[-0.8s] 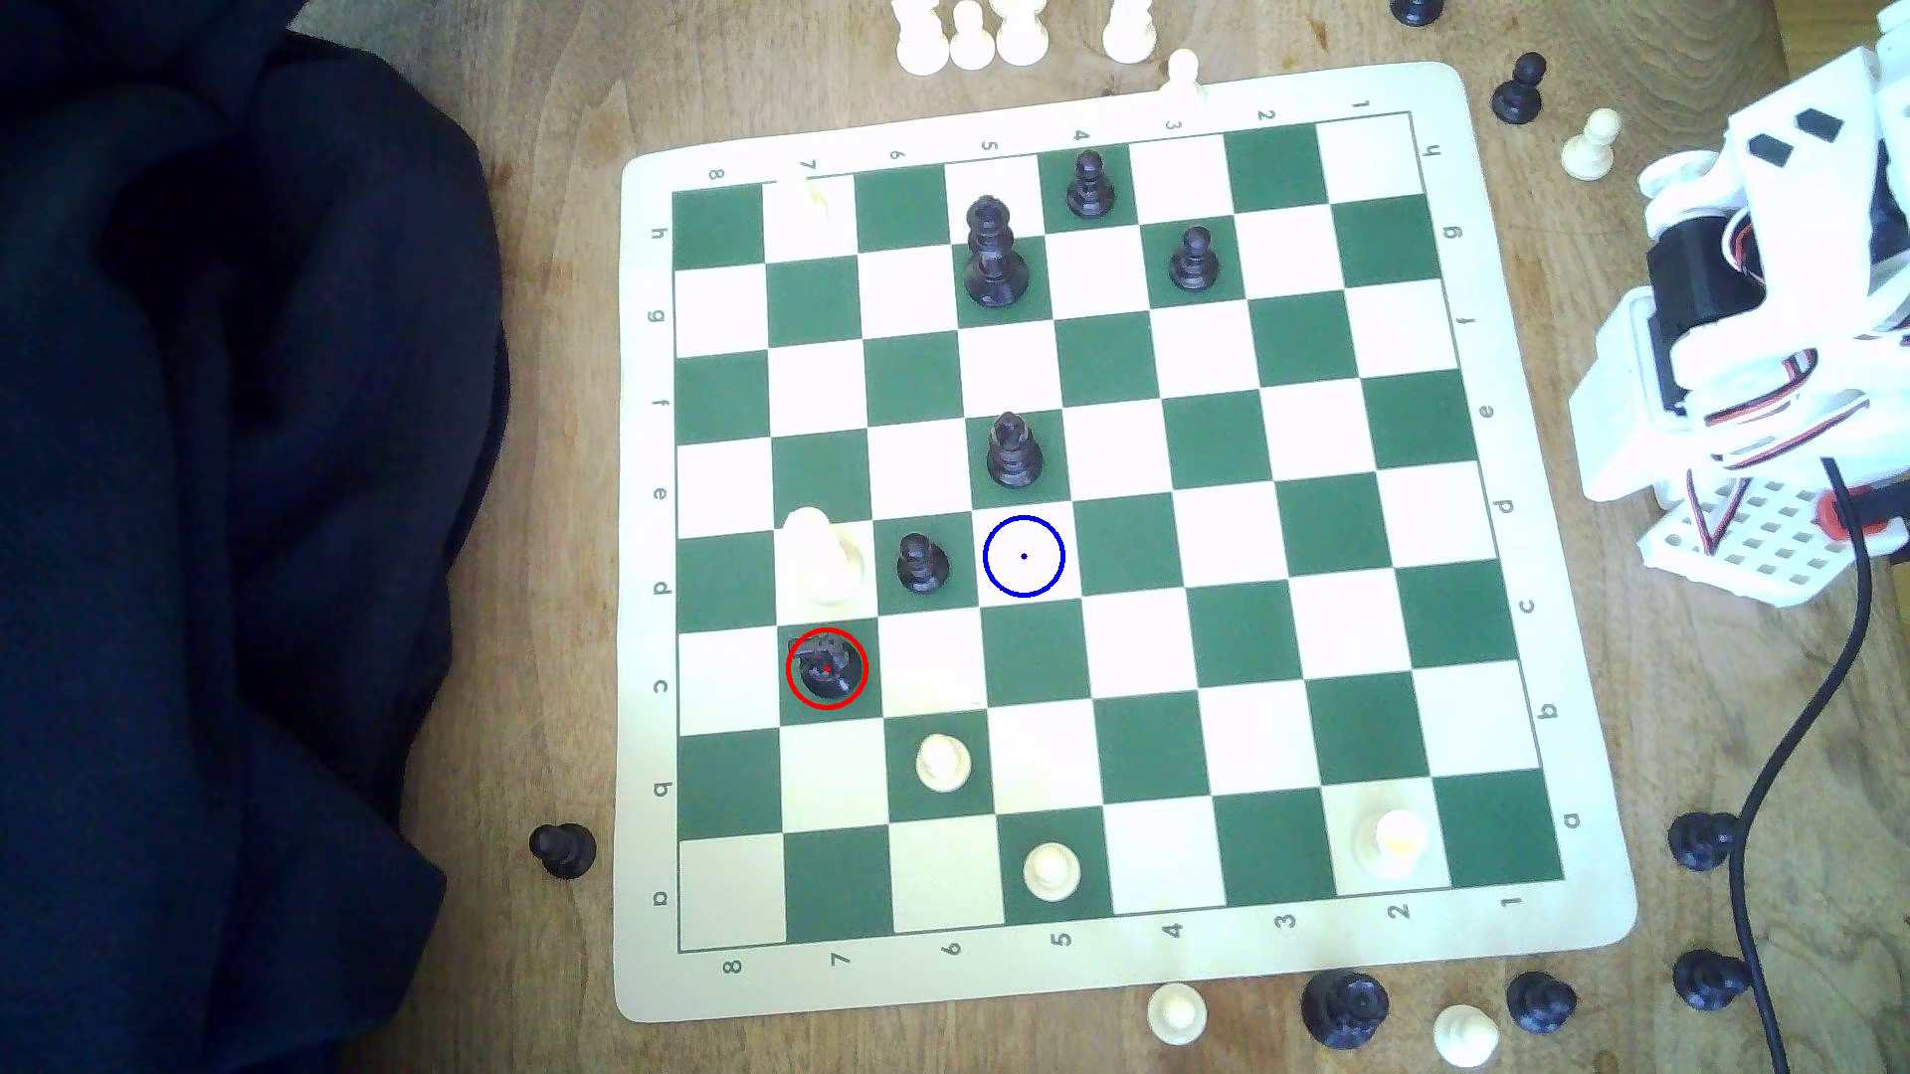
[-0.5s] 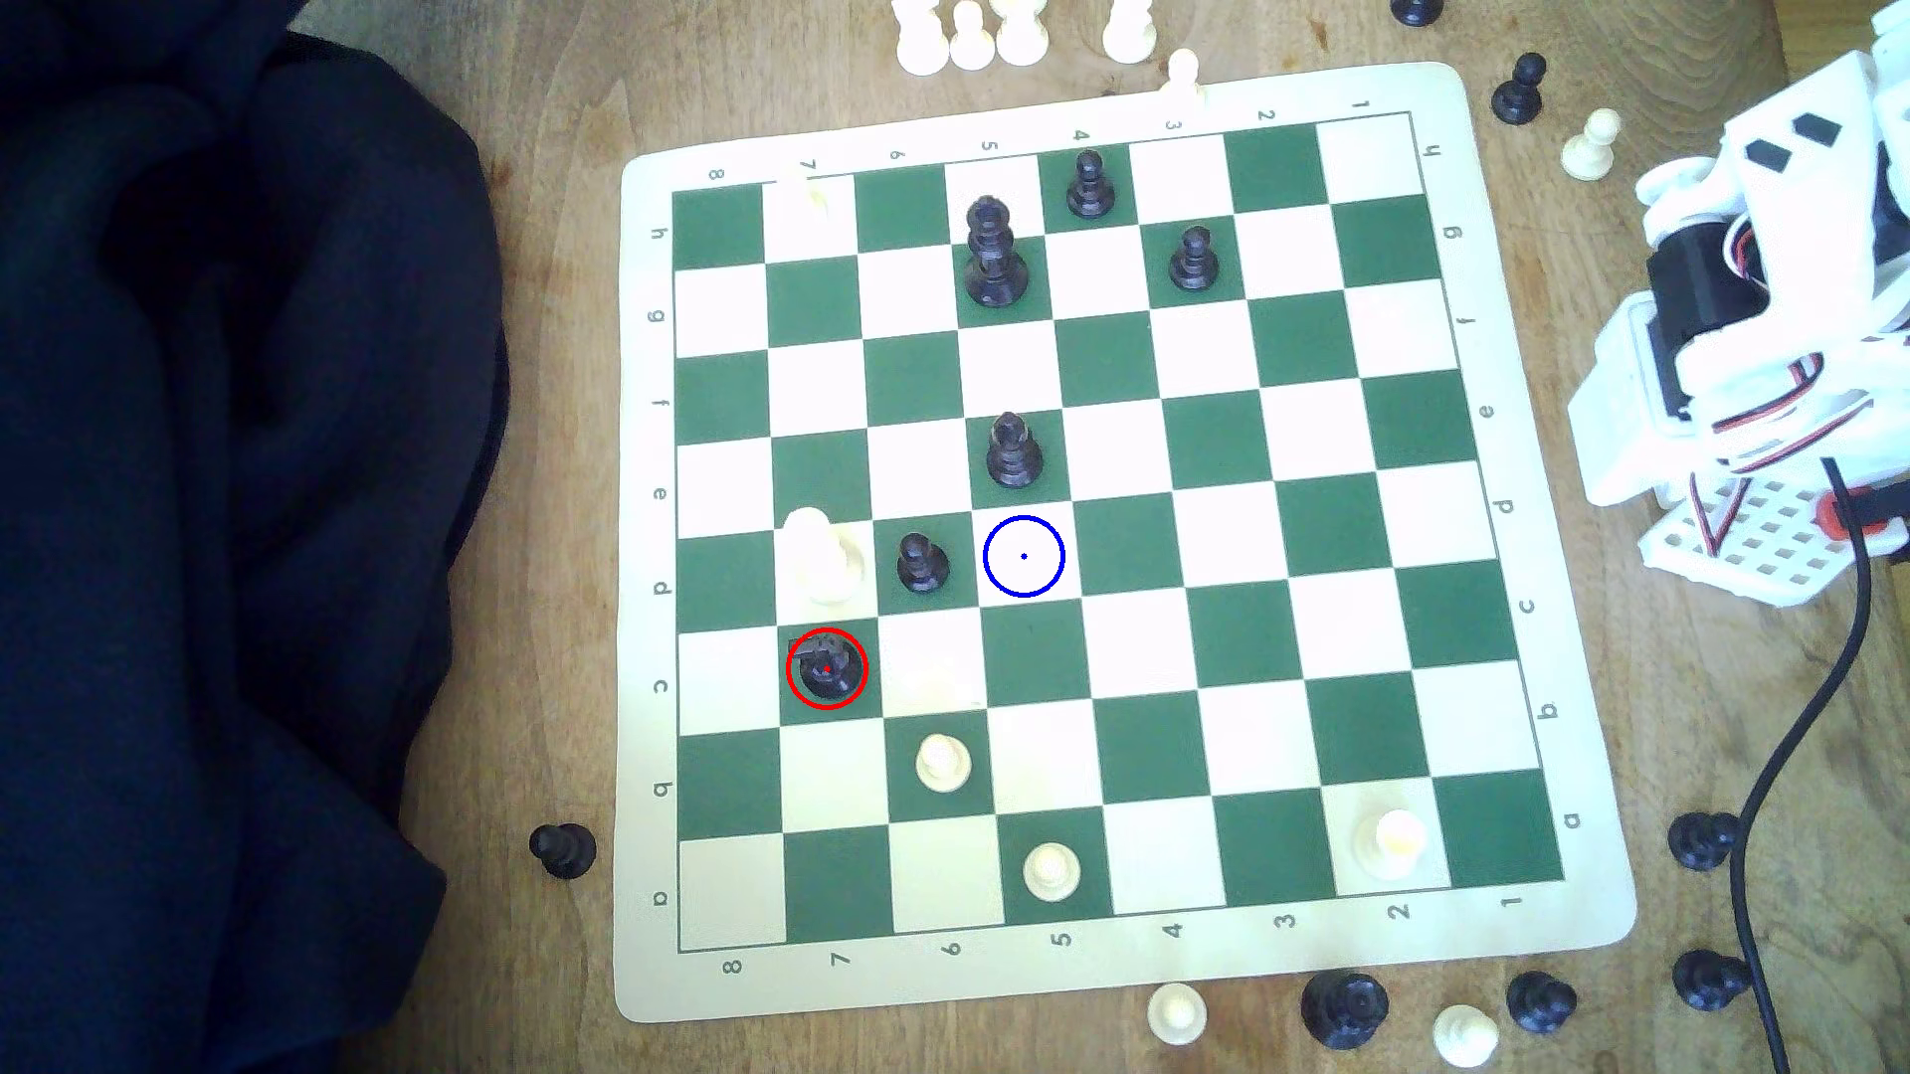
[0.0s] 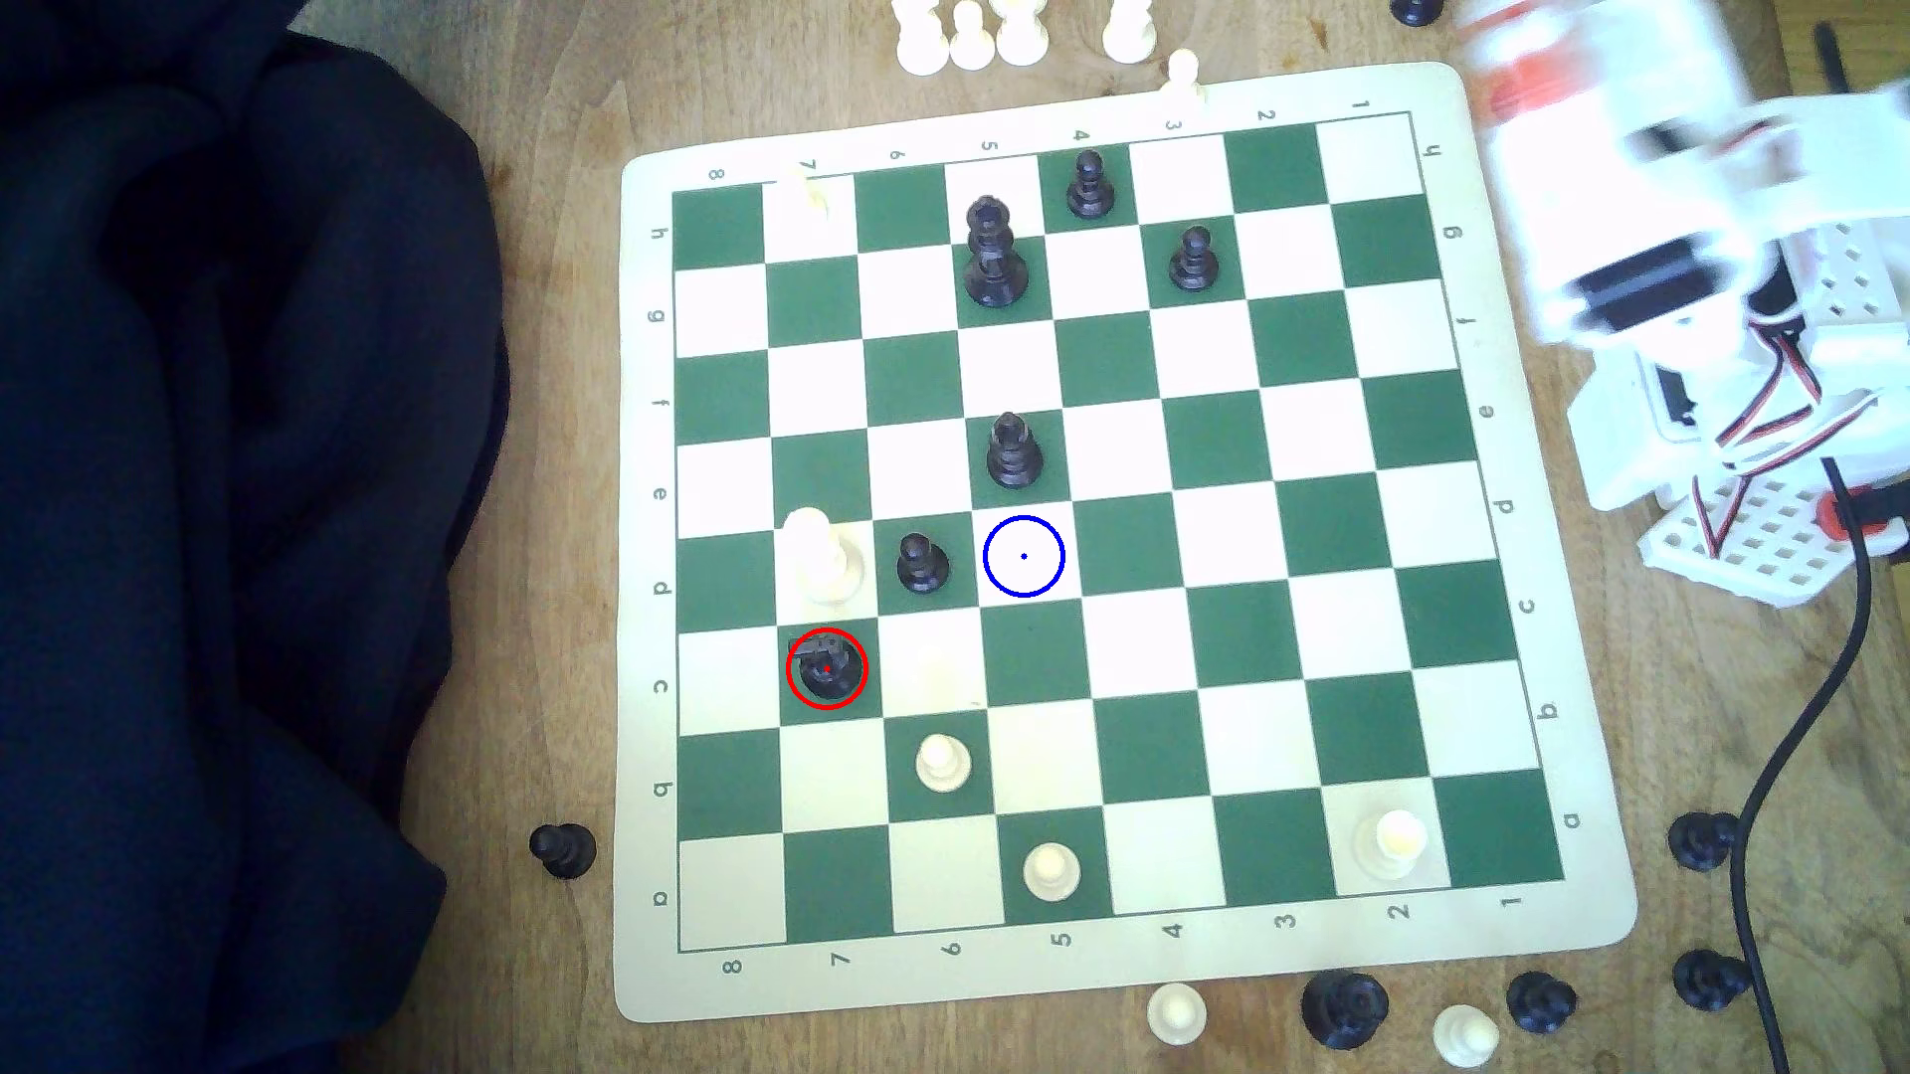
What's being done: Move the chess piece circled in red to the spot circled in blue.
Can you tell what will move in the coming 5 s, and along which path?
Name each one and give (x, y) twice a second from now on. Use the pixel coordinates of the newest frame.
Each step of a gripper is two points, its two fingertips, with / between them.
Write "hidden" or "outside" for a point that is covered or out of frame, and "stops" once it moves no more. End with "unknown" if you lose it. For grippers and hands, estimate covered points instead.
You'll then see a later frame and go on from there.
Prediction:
black chess piece: (827, 668) (827, 668) (827, 668) (827, 668) (827, 668) (827, 668) (827, 665) (951, 604) (1049, 553) (1041, 545) (1032, 546)
gripper: (1427, 38)/(1427, 39) (1067, 365)/(1081, 426) (945, 584)/(969, 648) (869, 581)/(888, 637) (856, 631)/(870, 669) (813, 647)/(828, 684) (794, 653)/(797, 662) (797, 602)/(801, 613) (1038, 527)/(1042, 537) (1002, 497)/(1004, 506) (1005, 524)/(1007, 533)

